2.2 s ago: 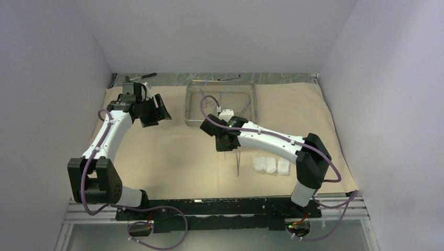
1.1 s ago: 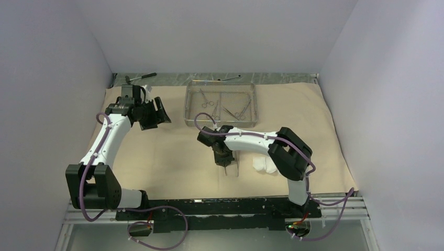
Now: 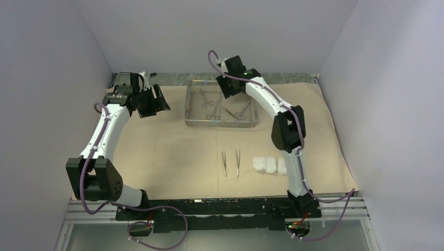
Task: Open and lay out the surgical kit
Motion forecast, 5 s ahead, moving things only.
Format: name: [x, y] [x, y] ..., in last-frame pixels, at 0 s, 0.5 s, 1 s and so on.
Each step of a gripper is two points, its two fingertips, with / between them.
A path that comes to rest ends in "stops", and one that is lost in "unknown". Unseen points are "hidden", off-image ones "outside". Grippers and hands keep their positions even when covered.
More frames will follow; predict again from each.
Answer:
steel tweezers: [230, 112] [230, 112] [230, 112] [233, 99] [225, 104] [213, 152] [212, 161] [212, 164] stops
robot's left gripper: [156, 113]/[169, 108] [157, 114]/[170, 109] [158, 115]/[170, 110] [155, 111]/[168, 107] [152, 112]/[166, 107] [150, 124]/[165, 118] [150, 130]/[165, 124] [149, 132]/[164, 126] [157, 121]/[170, 116] [188, 103]/[199, 101] [209, 107]/[217, 108]
robot's right gripper: [225, 96]/[233, 92] [226, 111]/[231, 108] [228, 114]/[230, 113] [229, 103]/[229, 103] [217, 93]/[217, 93] [214, 153]/[214, 153] [212, 160]/[212, 160] [209, 163]/[216, 162] [217, 129]/[227, 130] [248, 116]/[257, 119] [256, 113]/[263, 115]

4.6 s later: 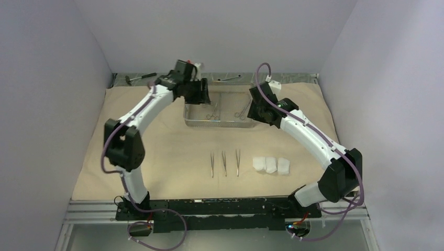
robot's left gripper: [200, 102]/[209, 102] [210, 107]/[218, 108] [212, 108]/[217, 109] [215, 109]/[220, 110] [216, 109]/[219, 110] [218, 109]/[219, 110] [213, 108]/[214, 108] [211, 105]/[214, 106] [187, 93]/[194, 94] [167, 110]/[174, 109] [167, 109]/[174, 108]
robot's right gripper: [252, 114]/[260, 117] [256, 114]/[262, 115] [253, 115]/[258, 116] [252, 115]/[256, 116] [252, 115]/[256, 116] [252, 115]/[255, 116] [251, 114]/[254, 114] [243, 107]/[248, 108] [216, 107]/[223, 107] [215, 110]/[221, 110] [219, 109]/[219, 109]

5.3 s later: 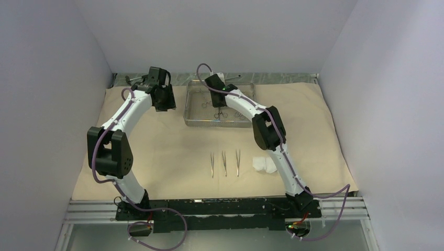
ring-handled steel clamp: [220, 109] [221, 107] [223, 109] [225, 110] [228, 111] [229, 111] [230, 111] [227, 108] [224, 105] [222, 101] [218, 105]
robot's left gripper: [167, 109]/[175, 108] [168, 109]/[175, 108] [168, 109]/[175, 108] [169, 110]/[176, 109] [169, 110]/[176, 109] [169, 110]/[176, 109] [174, 106]/[183, 104] [192, 107]/[203, 104] [211, 107]/[220, 103] [220, 107]/[222, 106] [218, 109]/[218, 109]
robot's right gripper: [219, 105]/[220, 105] [219, 104]/[223, 103] [222, 106]/[227, 106] [223, 107]/[231, 107] [225, 109]/[232, 109] [230, 109]/[231, 109] [229, 108]/[230, 108] [228, 103]/[229, 103] [227, 96]/[228, 96] [223, 94]/[224, 95] [221, 91]/[231, 94]

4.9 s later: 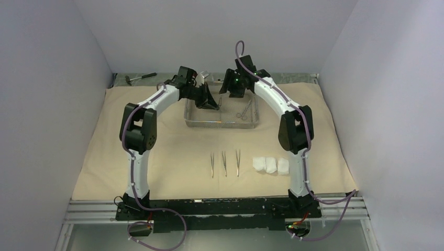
ring-handled steel clamp: [220, 103] [204, 121] [199, 154] [200, 163] [197, 165] stops
large steel scissors: [245, 111] [245, 111] [245, 111] [245, 111] [245, 111] [245, 111] [245, 111] [244, 110] [242, 108] [238, 105] [232, 102]
robot's left gripper: [219, 108]/[219, 108] [201, 132]/[201, 132] [194, 166]/[194, 166] [196, 169]/[196, 169] [184, 172]/[195, 168] [180, 151]/[193, 148] [180, 144]/[193, 142] [178, 141]/[190, 138] [181, 134]/[193, 132] [192, 117]/[203, 113] [206, 108]/[218, 103]
robot's right gripper: [220, 92]/[230, 95] [232, 90]/[244, 94] [239, 108]/[250, 112] [239, 107]/[250, 111] [238, 109]/[249, 113] [236, 113]/[244, 114] [236, 109]/[245, 110] [241, 110]/[247, 111] [241, 109]/[243, 109] [239, 104]/[240, 104] [234, 98]/[235, 99]

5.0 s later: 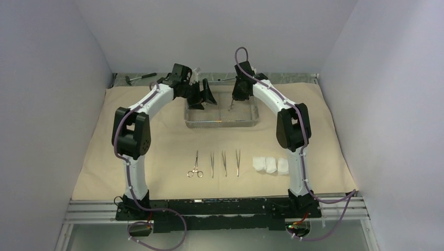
large steel scissors: [232, 102] [228, 106] [227, 106] [227, 105] [227, 101] [227, 94] [221, 101] [215, 104] [194, 132] [174, 160] [171, 166]
robot's left gripper: [205, 108]/[217, 103] [208, 108]/[220, 105] [205, 115]/[216, 112] [204, 115]/[214, 112] [206, 114]/[217, 111] [211, 110]/[221, 106] [218, 108]/[222, 105] [214, 110]/[214, 110] [185, 134]/[185, 134] [170, 166]/[170, 166] [170, 172]/[170, 172]
robot's right gripper: [234, 99]/[235, 99] [230, 95]/[233, 96] [224, 108]/[230, 108] [226, 107]/[229, 107] [227, 106]/[228, 106] [227, 94]/[227, 95] [221, 99]/[221, 99] [218, 93]/[229, 97] [226, 96]/[237, 100] [230, 100]/[242, 104] [234, 101]/[245, 106]

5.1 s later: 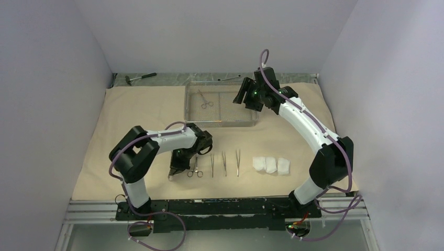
robot's left gripper: [171, 174]/[171, 174] [173, 175]/[178, 176] [171, 158]/[185, 158] [170, 161]/[178, 159] [171, 162]/[177, 161] [173, 162]/[176, 162] [175, 162]/[177, 161] [176, 160]/[181, 158] [172, 150]/[179, 148] [166, 140]/[175, 139] [169, 139]/[177, 137]
robot's right gripper: [235, 101]/[246, 106] [235, 101]/[246, 106] [233, 103]/[245, 107] [228, 107]/[239, 110] [227, 106]/[237, 109] [226, 105]/[237, 108] [217, 110]/[227, 112] [211, 111]/[221, 111] [202, 102]/[212, 100] [202, 100]/[206, 98] [207, 103]/[207, 103]

